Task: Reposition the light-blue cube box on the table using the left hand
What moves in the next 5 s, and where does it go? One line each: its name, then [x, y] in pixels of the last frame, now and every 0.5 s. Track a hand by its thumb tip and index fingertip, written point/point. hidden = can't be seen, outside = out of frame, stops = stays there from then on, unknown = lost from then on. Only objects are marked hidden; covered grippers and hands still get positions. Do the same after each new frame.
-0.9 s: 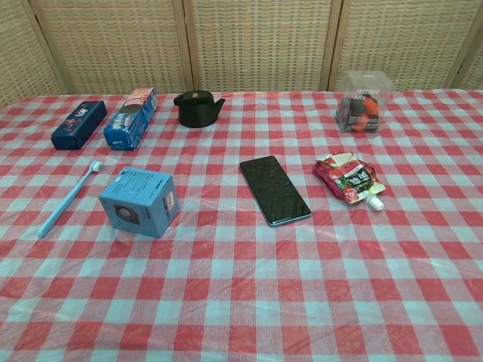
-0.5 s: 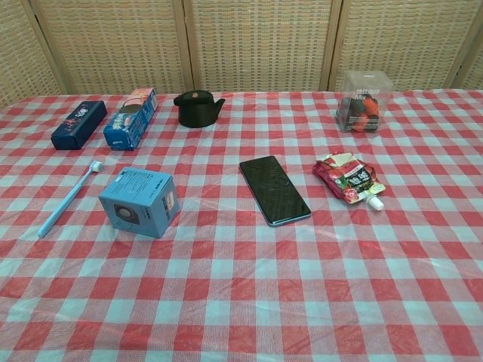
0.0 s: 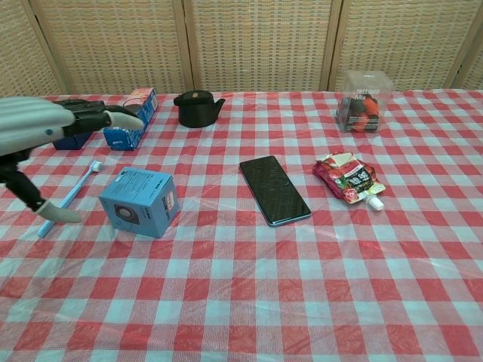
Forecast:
light-blue cube box: [140, 201] [140, 201] [141, 192] [168, 168] [181, 160] [183, 185] [183, 191] stops
five-fingered robot hand: [79, 219]/[142, 126] [121, 220]/[185, 152] [134, 212]/[178, 162] [167, 181]/[183, 134] [180, 168]/[181, 127] [184, 195]/[192, 136] [153, 183]/[173, 104] [155, 187]/[194, 110] [171, 201]/[223, 131] [183, 213]/[232, 151] [183, 213]/[213, 167]

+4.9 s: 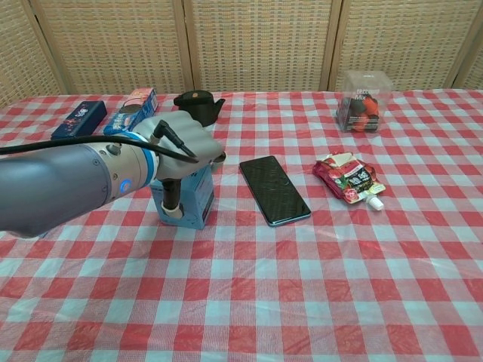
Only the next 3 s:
light-blue cube box: [183, 192] [186, 183] [202, 155] [193, 175] [183, 198] [182, 202] [182, 202]
five-fingered robot hand: [180, 216]/[214, 169] [193, 201]/[213, 158] [201, 156]/[207, 122] [188, 172]/[192, 144] [178, 176]/[179, 117] [94, 153]/[89, 65] [32, 137]/[23, 32]

